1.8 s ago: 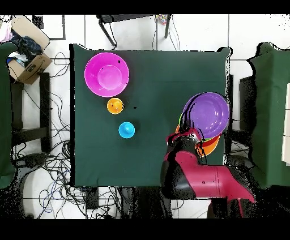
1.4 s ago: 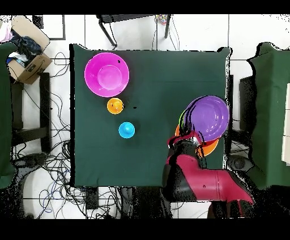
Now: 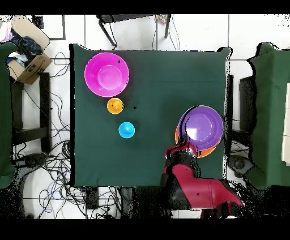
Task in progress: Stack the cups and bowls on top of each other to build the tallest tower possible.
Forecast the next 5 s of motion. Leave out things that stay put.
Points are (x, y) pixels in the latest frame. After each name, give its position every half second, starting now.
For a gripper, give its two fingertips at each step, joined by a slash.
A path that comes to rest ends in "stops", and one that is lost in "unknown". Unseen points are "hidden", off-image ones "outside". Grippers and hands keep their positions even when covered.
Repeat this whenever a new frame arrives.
purple bowl: (202, 128) (200, 129) (202, 128) (208, 126) (210, 125) (209, 124) (204, 124) (201, 125) (199, 126) (195, 126) (196, 124)
gripper: (184, 136)/(184, 136) (182, 136)/(182, 136) (183, 135)/(183, 135) (190, 131)/(190, 131) (190, 130)/(190, 130) (189, 129)/(189, 129) (185, 129)/(185, 129) (181, 131)/(181, 131) (181, 133)/(181, 133) (179, 133)/(179, 133) (177, 132)/(186, 129)

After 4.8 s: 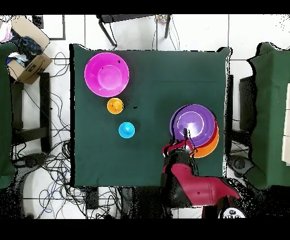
purple bowl: (193, 126) (200, 122) (200, 122) (191, 125) (185, 129) (187, 126) (186, 128) (187, 126) stops
green bowl: (193, 126) (199, 124) (201, 124) (192, 127) (187, 129) stops
red bowl: (196, 129) (200, 127) (202, 127) (195, 129) (191, 131) stops
gripper: (175, 133)/(183, 130) (182, 129)/(192, 127) (186, 124)/(196, 122) (182, 122)/(192, 120) (180, 122)/(191, 120) (181, 122)/(191, 120) (182, 123)/(193, 121) (173, 125)/(183, 122) (146, 121)/(156, 117) (132, 121)/(142, 117) (127, 128)/(135, 124)

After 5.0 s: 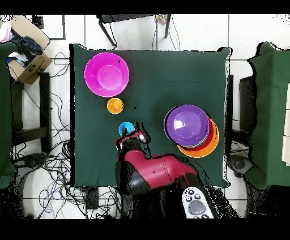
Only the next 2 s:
gripper: (127, 128)/(136, 123) (129, 125)/(138, 121) (137, 110)/(146, 108) (136, 93)/(145, 92) (141, 87)/(150, 87)

